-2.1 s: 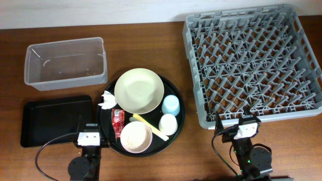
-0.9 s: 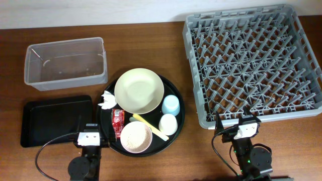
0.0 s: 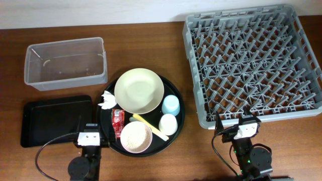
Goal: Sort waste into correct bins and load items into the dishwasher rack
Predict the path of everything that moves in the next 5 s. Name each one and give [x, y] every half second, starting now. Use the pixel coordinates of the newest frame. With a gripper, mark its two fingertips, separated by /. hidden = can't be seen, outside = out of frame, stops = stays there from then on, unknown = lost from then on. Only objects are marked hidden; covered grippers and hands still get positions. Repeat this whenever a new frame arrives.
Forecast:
robot's left gripper: [81, 116]/[109, 115] [81, 116]/[109, 115] [81, 116]/[109, 115] [81, 116]/[109, 115] [81, 115]/[110, 115] [74, 107]/[106, 110] [94, 90]/[122, 99] [75, 97]/[106, 97] [75, 100]/[103, 96] [78, 101]/[105, 97] [78, 101]/[105, 97]
robot's right gripper: [218, 112]/[244, 107] [218, 112]/[244, 107] [218, 112]/[244, 107] [218, 112]/[244, 107] [216, 112]/[242, 107] [218, 112]/[246, 103] [193, 98]/[213, 85] [161, 114]/[182, 103] [156, 119]/[179, 115] [157, 125]/[177, 120] [159, 125]/[177, 121]

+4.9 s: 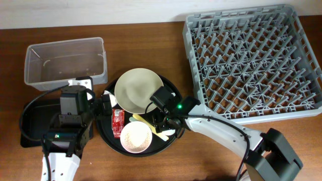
white cup: [168, 124] [168, 124] [167, 124] [168, 121] hidden hidden [290, 79] [293, 83] [297, 87] [299, 91] [295, 92]
robot's right gripper: [158, 125]/[177, 121] [159, 125]/[178, 121] [161, 124]/[176, 121] [160, 116]/[175, 112] [182, 94]/[199, 92] [256, 69]/[273, 77] [297, 68]/[310, 80] [297, 73]/[309, 85] [298, 76]/[310, 88] [298, 79]/[309, 91] [289, 76]/[305, 96]

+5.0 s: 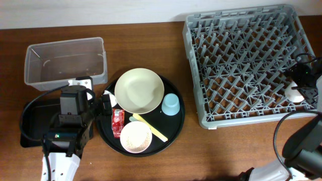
light blue cup: [171, 105] [171, 105] [171, 105] [171, 105] [171, 105] [177, 97] [226, 83] [273, 84] [276, 88] [273, 90] [271, 92]
robot's right gripper: [289, 76]/[305, 96] [248, 64]/[268, 76] [169, 98]/[189, 91] [165, 103]/[181, 96] [167, 105]/[178, 100] [172, 96]/[185, 90] [217, 77]/[233, 76] [281, 76]/[295, 83] [272, 80]/[286, 87] [266, 83]/[283, 93] [263, 71]/[283, 82]

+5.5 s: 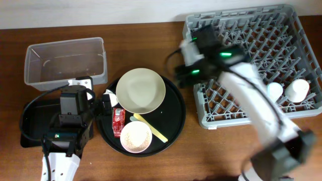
large cream plate: [141, 90] [141, 90] [142, 91] [149, 92] [182, 55] [254, 20] [302, 21] [305, 25] [306, 28] [308, 30] [305, 31]
robot's right gripper: [173, 82]/[188, 77] [161, 91]/[172, 89] [164, 89]/[169, 89] [173, 88]/[173, 88] [208, 49]/[208, 49] [281, 15]/[281, 15] [321, 16]/[321, 16] outside [321, 20]/outside outside outside

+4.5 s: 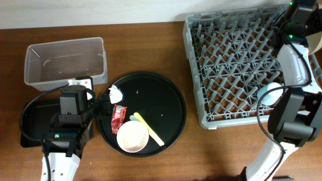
large cream plate: [308, 30] [305, 31] [298, 32] [294, 32] [294, 32] [294, 32] [294, 32] [294, 32] [294, 32] [294, 32] [291, 33]
robot's right gripper: outside outside [304, 19]/[306, 17] [264, 16]/[275, 8] [277, 14]/[297, 10] [216, 38]/[238, 32] [293, 16]/[299, 18] [321, 28]/outside [270, 36]/[279, 39] [309, 16]/[311, 17] [316, 39]/[316, 39]

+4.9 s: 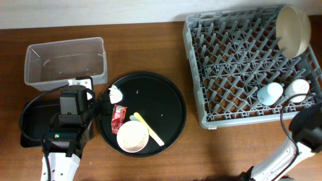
large cream plate: [294, 32] [282, 37] [270, 43] [261, 48] stops
pink bowl with rice: [133, 136] [133, 136] [133, 136] [133, 136] [133, 136] [133, 136] [133, 136] [133, 136] [133, 136] [135, 134] [107, 121]
robot's left gripper: [78, 100]/[105, 96] [78, 100]/[105, 96] [78, 100]/[105, 96] [78, 100]/[105, 96] [78, 100]/[105, 96] [86, 103]/[111, 100] [104, 133]/[123, 128] [115, 139]/[126, 138] [119, 138]/[123, 138] [122, 137]/[122, 137] [96, 120]/[96, 120]
robot's right gripper: outside [266, 40]/[267, 40] [255, 22]/[269, 21] [183, 61]/[200, 55] [176, 79]/[191, 73] [159, 96]/[173, 87] [185, 62]/[203, 60] stops

